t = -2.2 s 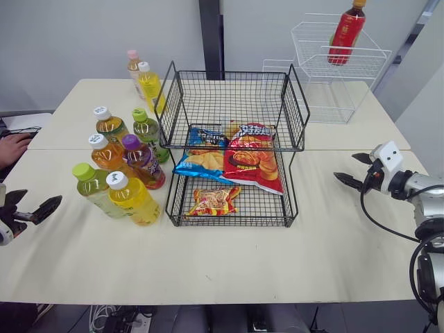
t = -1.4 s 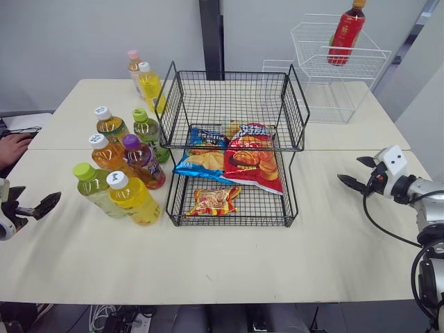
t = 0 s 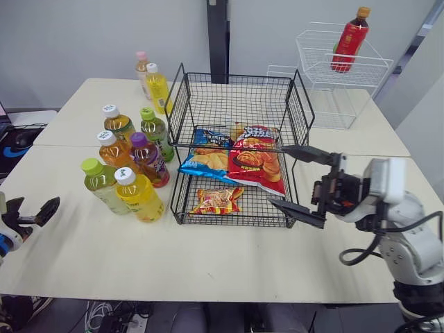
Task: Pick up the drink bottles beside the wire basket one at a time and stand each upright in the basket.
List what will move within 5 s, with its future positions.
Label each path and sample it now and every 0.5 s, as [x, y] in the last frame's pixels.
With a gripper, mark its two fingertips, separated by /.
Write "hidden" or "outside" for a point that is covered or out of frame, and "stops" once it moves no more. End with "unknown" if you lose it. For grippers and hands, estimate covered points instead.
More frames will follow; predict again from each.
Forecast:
pale green drink bottle with green cap: [108, 187] [109, 187] [111, 186] [111, 186] [110, 186] [86, 178] [72, 114] [160, 40] [250, 51] [268, 72] [274, 83]
amber tea bottle with dark green label: [123, 132] [124, 131] [126, 131] [126, 131] [126, 131] [127, 130] [131, 128] [135, 127] hidden hidden [122, 130]
iced tea bottle with purple cap: [148, 161] [150, 161] [152, 160] [152, 160] [152, 160] [153, 160] [157, 158] [156, 158] [150, 160] hidden hidden
left gripper: [24, 198]/[60, 197] [39, 184]/[76, 186] [54, 170]/[92, 176] [82, 156]/[116, 163] [95, 154]/[117, 159] [74, 141]/[90, 144] [35, 119]/[53, 124] outside [255, 6]/[273, 10] [277, 23]/[298, 34] [269, 19]/[295, 36]
right gripper: [281, 148]/[267, 199] [268, 152]/[259, 204] [255, 156]/[251, 209] [254, 154]/[249, 205] [255, 153]/[248, 203] [258, 151]/[250, 201] [273, 142]/[256, 188] [298, 129]/[267, 165] [314, 127]/[273, 154] [314, 130]/[273, 156] [309, 127]/[268, 153]

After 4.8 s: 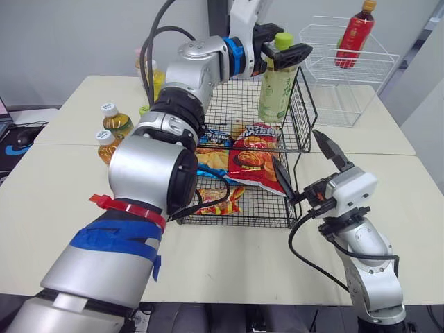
pale green drink bottle with green cap: [277, 83] [269, 82] [268, 84] [280, 89] [283, 89] [282, 88] [280, 86] [283, 85] [289, 82] stops
orange drink bottle with white cap: [121, 157] hidden [117, 160] [130, 156] [133, 156] [129, 157] [125, 157] hidden hidden hidden hidden
amber tea bottle with dark green label: [122, 130] hidden [118, 133] [131, 131] [135, 132] [131, 131] [128, 131] [129, 129] [133, 127] hidden hidden
yellow drink bottle with white cap: hidden [133, 200] [135, 197] [147, 192] [149, 193] [147, 194] [145, 195] [145, 194] [149, 191] [147, 192] [145, 192]
iced tea bottle with purple cap: hidden hidden [144, 162] [157, 159] [160, 160] [157, 160] [154, 161] [155, 159] stops
left gripper: [287, 30]/[312, 47] [214, 15]/[243, 30] [52, 78]/[89, 85] [0, 216]/[29, 218] [8, 174]/[57, 176] [49, 157]/[84, 159] [89, 139]/[111, 143] outside outside outside outside
right gripper: [312, 130]/[271, 155] [298, 125]/[261, 154] [261, 132]/[243, 176] [231, 156]/[228, 206] [234, 158]/[229, 206] [240, 154]/[230, 199] [246, 149]/[231, 192] [253, 136]/[233, 178] [262, 116]/[236, 158] [274, 110]/[244, 150] [287, 108]/[252, 144]

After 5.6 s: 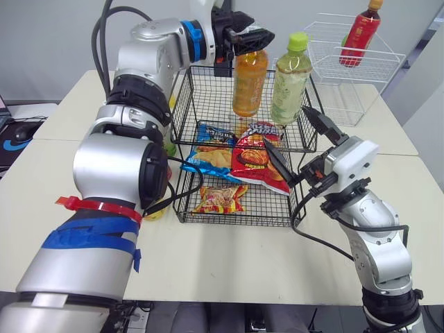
pale green drink bottle with green cap: [291, 83] [274, 83] [272, 84] [278, 86] [284, 88] [283, 86] stops
orange drink bottle with white cap: [250, 76] [233, 78] [231, 80] [238, 82] [246, 83] [243, 81] stops
amber tea bottle with dark green label: hidden [110, 134] [115, 133] [122, 131] [129, 129] [125, 129] [125, 129] [125, 129] [124, 128] [105, 86] [78, 26]
yellow drink bottle with white cap: [142, 194] [133, 197] [133, 196] [139, 193] [144, 191] [141, 193] stops
iced tea bottle with purple cap: [153, 157] [143, 160] [142, 161] [149, 159] [155, 157] [151, 157] stops
left gripper: [255, 19]/[275, 35] [132, 6]/[164, 21] [72, 33]/[110, 46] [54, 89]/[94, 97] [36, 145]/[77, 148] [95, 109]/[126, 115] [98, 102]/[126, 105] [103, 103]/[125, 106] [107, 104]/[123, 107] [81, 62]/[97, 65] [41, 10]/[59, 11]
right gripper: [302, 106]/[263, 138] [280, 110]/[249, 145] [263, 116]/[237, 154] [248, 124]/[228, 164] [234, 132]/[219, 174] [248, 125]/[226, 164] [250, 121]/[227, 160] [250, 121]/[227, 159] [250, 120]/[227, 159] [250, 115]/[225, 154] [250, 104]/[223, 145]

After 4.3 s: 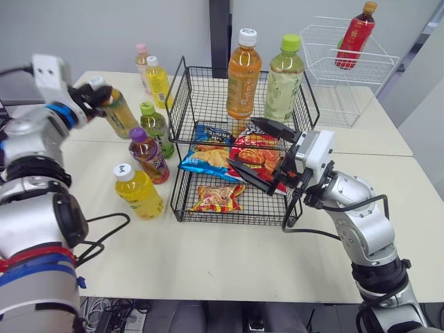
amber tea bottle with dark green label: [116, 110] [89, 50] [91, 22] [136, 42] [181, 62] [209, 74] [212, 76] [215, 77] [216, 76] stops
left gripper: [97, 83]/[112, 87] [57, 31]/[74, 33] [55, 4]/[73, 6] [109, 15]/[127, 21] [164, 25]/[180, 36] [168, 62]/[189, 75] [98, 139]/[131, 152] [28, 216]/[74, 228] [62, 178]/[105, 191] [106, 163]/[142, 177] [127, 159]/[156, 171]
right gripper: [250, 119]/[226, 158] [250, 108]/[224, 149] [254, 102]/[225, 142] [262, 100]/[231, 139] [271, 99]/[238, 136] [265, 105]/[236, 144] [236, 123]/[222, 166] [207, 140]/[208, 189] [214, 148]/[213, 195] [226, 144]/[220, 191] [228, 144]/[222, 190]

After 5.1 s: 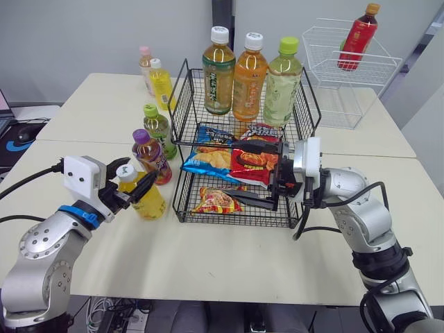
yellow drink bottle with white cap: [142, 194] [141, 196] [106, 147] [148, 127] [210, 113] [261, 103] [266, 104] [271, 104] [277, 105] [282, 105] [285, 105]
left gripper: [130, 158]/[158, 170] [137, 161]/[151, 169] [97, 97]/[115, 106] [148, 73]/[163, 84] [222, 60]/[233, 72] [267, 54]/[277, 66] [197, 73]/[217, 86] [127, 93]/[156, 105] [75, 140]/[112, 149] [76, 171]/[114, 176] [115, 135]/[146, 142]
right gripper: [228, 144]/[222, 190] [228, 144]/[222, 189] [240, 122]/[223, 165] [263, 114]/[236, 154] [288, 111]/[253, 145] [304, 111]/[264, 144] [281, 130]/[255, 168] [257, 149]/[245, 192] [237, 166]/[237, 211] [233, 167]/[232, 211] [245, 157]/[233, 198]

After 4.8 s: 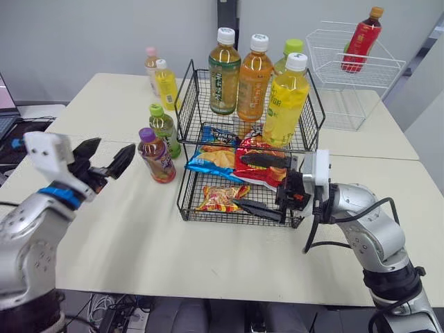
iced tea bottle with purple cap: [157, 157] [154, 157] [152, 158] [128, 149] [150, 128] [183, 104] [216, 80] [235, 96] [241, 102] [241, 103] [245, 103]
left gripper: [101, 138]/[135, 144] [136, 130]/[163, 137] [142, 128]/[157, 133] [116, 115]/[131, 119] [143, 87]/[157, 93] [185, 55]/[197, 65] [228, 24]/[237, 37] [241, 37]/[256, 62] [172, 73]/[196, 95] [69, 145]/[103, 150] [90, 144]/[122, 148]
right gripper: [239, 158]/[232, 200] [253, 156]/[236, 195] [256, 154]/[238, 194] [256, 148]/[237, 187] [267, 135]/[243, 173] [281, 122]/[250, 158] [296, 108]/[257, 143] [295, 111]/[256, 144] [270, 122]/[242, 158] [236, 137]/[223, 179] [236, 138]/[223, 180]

